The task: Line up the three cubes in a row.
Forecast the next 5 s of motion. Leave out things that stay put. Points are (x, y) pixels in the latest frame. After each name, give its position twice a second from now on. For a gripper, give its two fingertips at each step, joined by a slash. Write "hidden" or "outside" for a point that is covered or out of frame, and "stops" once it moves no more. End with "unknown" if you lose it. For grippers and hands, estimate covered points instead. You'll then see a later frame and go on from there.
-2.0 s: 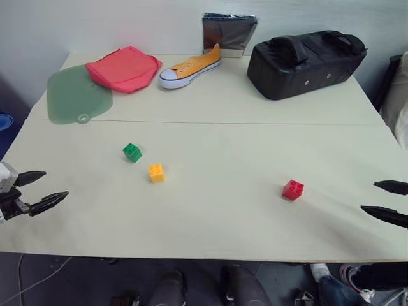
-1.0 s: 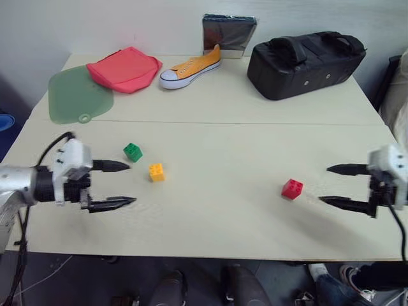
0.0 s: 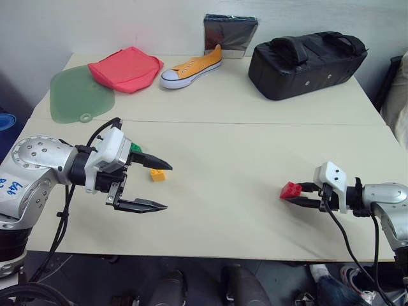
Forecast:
red toy brick: (291, 191) (272, 203) (252, 216) (252, 216) (253, 217) (256, 219) stops
green toy brick: (133, 152) (133, 152) (133, 152) (133, 152) (133, 152) (138, 150) (136, 150) (138, 146) (148, 146) (188, 186) (210, 209)
left gripper: (173, 168)/(168, 207) (174, 174)/(166, 214) (174, 180)/(163, 221) (166, 178)/(163, 214) (84, 198)/(105, 218) (82, 164)/(105, 182) (123, 139)/(140, 153) (133, 143)/(143, 153) (144, 143)/(153, 154) (187, 180)/(189, 195) (212, 202)/(209, 219)
right gripper: (291, 185)/(284, 198) (272, 196)/(267, 210) (250, 208)/(248, 224) (265, 184)/(266, 217) (272, 152)/(275, 187) (262, 149)/(265, 187) (257, 153)/(258, 192) (256, 154)/(256, 193) (258, 168)/(261, 207) (266, 190)/(271, 230) (272, 200)/(277, 239)

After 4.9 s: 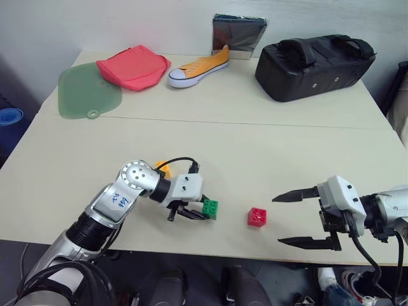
yellow toy brick: (163, 170) (164, 170) (164, 170) (164, 170) (164, 170) (164, 170) (164, 169) (166, 187) (165, 204) stops
left gripper: (212, 201)/(209, 219) (212, 203)/(210, 219) (209, 187)/(206, 214) (154, 174)/(160, 203) (118, 176)/(128, 201) (150, 165)/(155, 189) (165, 161)/(169, 180) (171, 180)/(171, 197) (173, 198)/(170, 216) (173, 195)/(167, 216) (146, 186)/(142, 214)
right gripper: (272, 200)/(277, 240) (273, 198)/(277, 235) (272, 194)/(275, 232) (269, 178)/(272, 215) (266, 167)/(269, 204) (264, 167)/(266, 205) (264, 167)/(265, 205) (264, 172)/(266, 210) (261, 178)/(265, 217) (264, 181)/(269, 220) (275, 183)/(279, 222)

